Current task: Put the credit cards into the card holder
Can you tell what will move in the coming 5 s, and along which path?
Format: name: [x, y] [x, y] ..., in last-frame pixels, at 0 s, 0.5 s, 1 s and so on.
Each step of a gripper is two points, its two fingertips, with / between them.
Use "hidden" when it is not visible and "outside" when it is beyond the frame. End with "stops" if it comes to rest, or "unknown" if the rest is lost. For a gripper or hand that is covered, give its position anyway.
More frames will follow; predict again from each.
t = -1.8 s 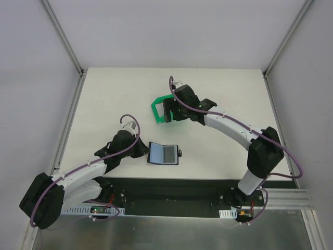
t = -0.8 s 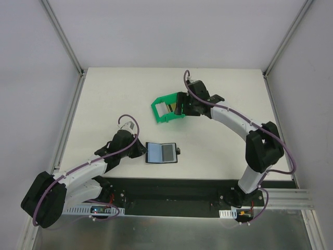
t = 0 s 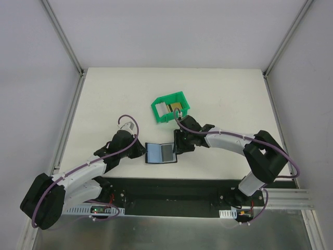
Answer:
green plastic bin: [170, 107] [170, 107] [170, 107] [170, 107] [173, 109] [178, 115] [178, 117] [179, 119] stops
robot's right gripper: [174, 151]/[181, 151] [179, 147]/[187, 147] [178, 113]/[192, 119] [177, 106]/[189, 114] [180, 112]/[192, 120] [186, 119]/[195, 125] [191, 122]/[196, 124] [196, 124]/[197, 124] [196, 123]/[198, 123] [194, 120]/[196, 120] [192, 119]/[198, 118]

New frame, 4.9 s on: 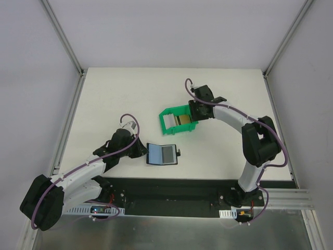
robot's right gripper: [192, 120]/[198, 119] [189, 107]/[199, 107] [178, 109]/[190, 111] [174, 117]/[186, 117] [172, 119]/[184, 119] [174, 120]/[188, 120] [178, 117]/[193, 117] [178, 114]/[193, 113] [173, 113]/[187, 113] [167, 121]/[181, 120] [164, 122]/[178, 122]

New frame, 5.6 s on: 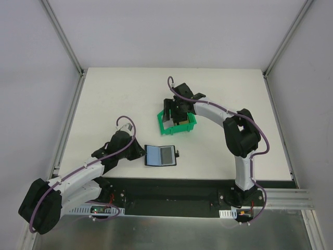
gold credit card: hidden hidden [170, 121] [171, 118] [175, 111] [167, 139] [165, 154] [163, 156] [163, 158] [161, 158] [159, 159]
robot's left gripper: [146, 152]/[146, 152] [146, 153]/[146, 153] [147, 153]/[147, 153] [147, 153]/[147, 153] [147, 153]/[147, 153] [145, 157]/[145, 157] stops
robot's right gripper: [163, 121]/[174, 121] [165, 121]/[172, 121] [168, 121]/[170, 121] [171, 118]/[172, 118] [176, 110]/[176, 110] [169, 138]/[169, 138] [166, 153]/[166, 153] [164, 155]/[164, 155] [165, 157]/[165, 157] [163, 157]/[163, 157] [159, 158]/[160, 159]

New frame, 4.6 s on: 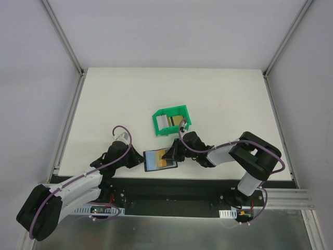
robot's right gripper: [162, 157]/[162, 157] [159, 157]/[162, 158] [158, 157]/[163, 157] [155, 158]/[159, 158] [157, 157]/[163, 157] [158, 155]/[167, 153] [152, 156]/[162, 154] [151, 157]/[162, 155] [154, 158]/[163, 156] [158, 157]/[168, 155] [161, 155]/[170, 153]

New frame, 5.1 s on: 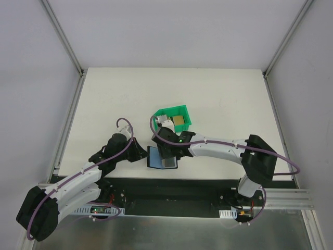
robot's right gripper: [162, 154]/[170, 152] [169, 156]/[174, 154] [168, 147]/[175, 146] [161, 121]/[174, 120] [159, 120]/[172, 119] [157, 124]/[171, 124] [158, 123]/[169, 123] [159, 123]/[168, 123] [161, 122]/[168, 122] [162, 121]/[167, 121] [160, 120]/[171, 120]

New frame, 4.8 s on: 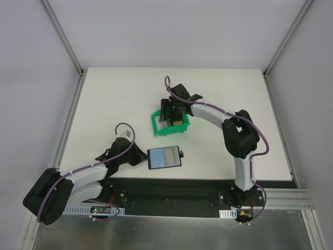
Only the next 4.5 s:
green plastic bin: [171, 121] [171, 121] [170, 121] [170, 121] [169, 121] [167, 121] [163, 121] [161, 121] stops
gold credit card: hidden hidden hidden hidden hidden hidden [162, 121] [162, 120] [167, 115] [171, 124]
robot's right gripper: [161, 121]/[170, 121] [159, 119]/[170, 119] [158, 120]/[169, 121] [157, 121]/[168, 122] [159, 122]/[166, 123] [160, 122]/[164, 123] [162, 122]/[163, 122] [164, 121]/[164, 121] [166, 111]/[166, 111] [177, 121]/[177, 121]

